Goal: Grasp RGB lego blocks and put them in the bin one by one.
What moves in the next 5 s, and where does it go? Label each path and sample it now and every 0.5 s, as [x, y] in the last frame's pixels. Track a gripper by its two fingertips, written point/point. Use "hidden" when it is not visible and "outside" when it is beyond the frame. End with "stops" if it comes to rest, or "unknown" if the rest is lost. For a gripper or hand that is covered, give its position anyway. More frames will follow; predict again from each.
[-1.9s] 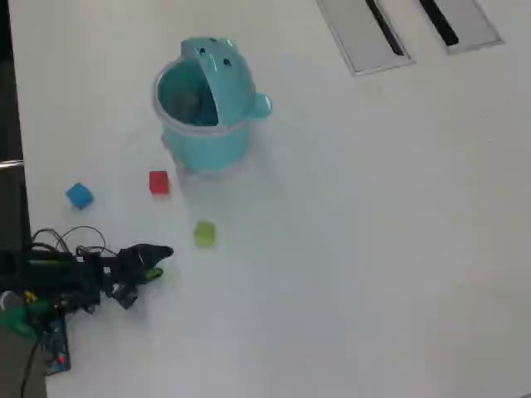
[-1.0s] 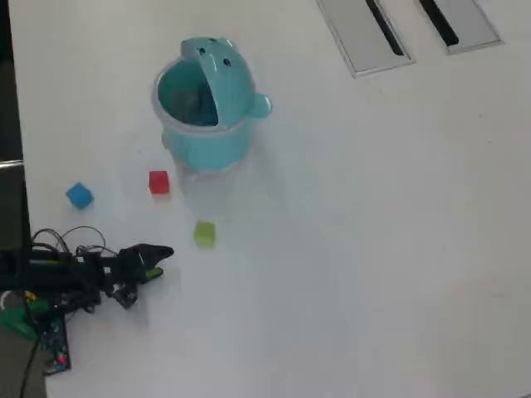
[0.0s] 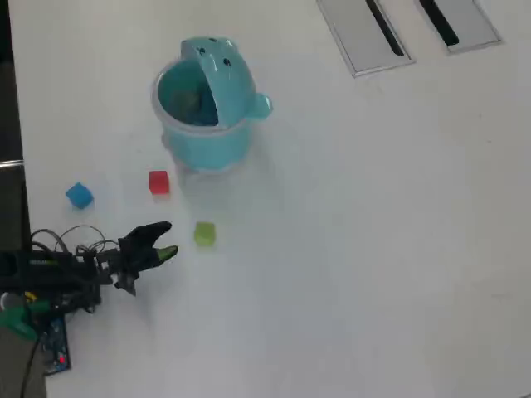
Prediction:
gripper: [173, 225]/[175, 242] [163, 209]/[171, 228] [152, 193]/[164, 211] [156, 179]/[169, 196] [140, 172]/[156, 183] [140, 184]/[156, 189] [144, 180]/[161, 184] [138, 179]/[155, 180] [148, 180]/[165, 180] [153, 184]/[170, 185] [158, 180]/[170, 181]

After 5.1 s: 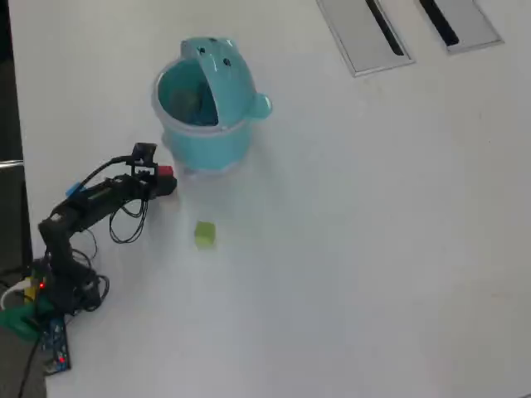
red block: [164, 177] [153, 170] [144, 153] [134, 118] [137, 94] [149, 77] [165, 71] [169, 75] hidden hidden hidden
gripper: [157, 177]/[169, 178] [147, 173]/[159, 174] [140, 152]/[152, 154] [126, 113]/[139, 117] [130, 81]/[144, 84] [141, 68]/[155, 71] [161, 65]/[173, 68] [171, 74]/[183, 77] [170, 80]/[184, 84] [170, 90]/[187, 96] [181, 126]/[197, 136]

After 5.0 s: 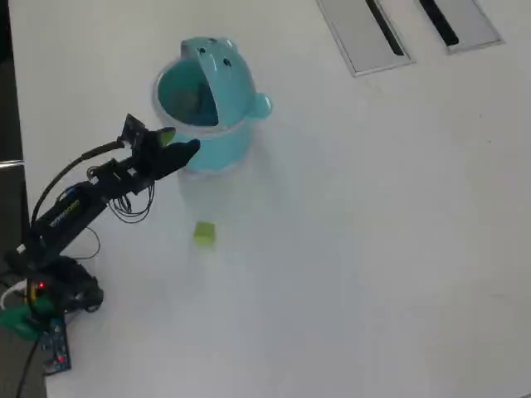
green block: [205, 234] [205, 234] [205, 234] [205, 234] [205, 234] [205, 234] [205, 234] [206, 235] [208, 235] [205, 214] [192, 170]
gripper: [181, 126]/[197, 136] [184, 164]/[197, 177] [185, 189]/[197, 203] [191, 210]/[202, 225] [195, 216]/[204, 232] [202, 210]/[207, 228] [204, 213]/[209, 231] [206, 217]/[210, 235] [211, 224]/[214, 236] [208, 198]/[213, 210] [192, 155]/[200, 167]

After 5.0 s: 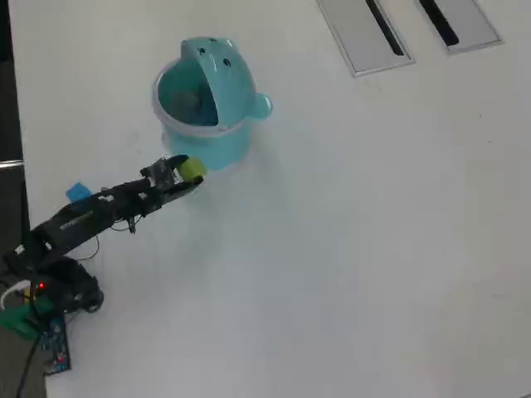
green block: [192, 170] [160, 120] [158, 93] [166, 79] hidden hidden hidden hidden hidden hidden hidden
gripper: [192, 155]/[200, 167] [156, 103]/[169, 113] [152, 80]/[165, 87] [161, 65]/[174, 71] [171, 66]/[187, 72] [144, 85]/[162, 91] [109, 116]/[129, 120] [79, 163]/[101, 163] [63, 185]/[84, 181] [67, 197]/[86, 189] [66, 198]/[85, 190]

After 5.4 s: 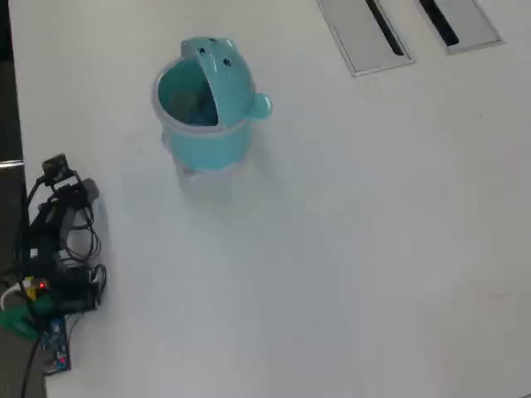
blue block: hidden hidden [76, 178] [85, 145] [107, 104] [140, 85] [170, 78] [195, 112] [199, 124] stops
gripper: [68, 195]/[86, 187] [75, 193]/[87, 187] [71, 182]/[84, 178] [79, 135]/[93, 135] [99, 94]/[114, 97] [124, 69]/[139, 73] [170, 65]/[183, 71] [172, 67]/[186, 74] [165, 78]/[179, 84] [152, 90]/[166, 97] [136, 105]/[151, 112]

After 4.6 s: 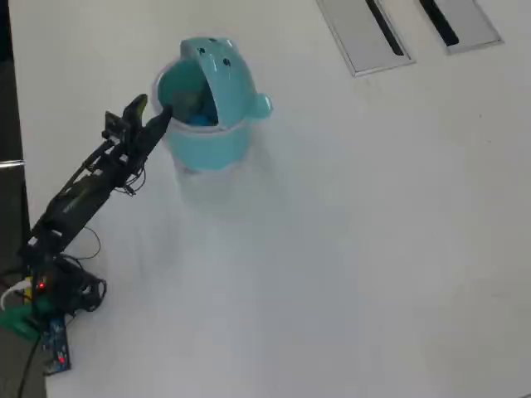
gripper: [148, 92]/[163, 98] [134, 107]/[149, 115] [123, 121]/[139, 128] [119, 139]/[136, 147] [117, 149]/[134, 157] [127, 165]/[144, 177] [145, 187]/[159, 202] [149, 194]/[161, 209] [160, 209]/[169, 222] [171, 221]/[173, 234] [178, 244]/[172, 256]

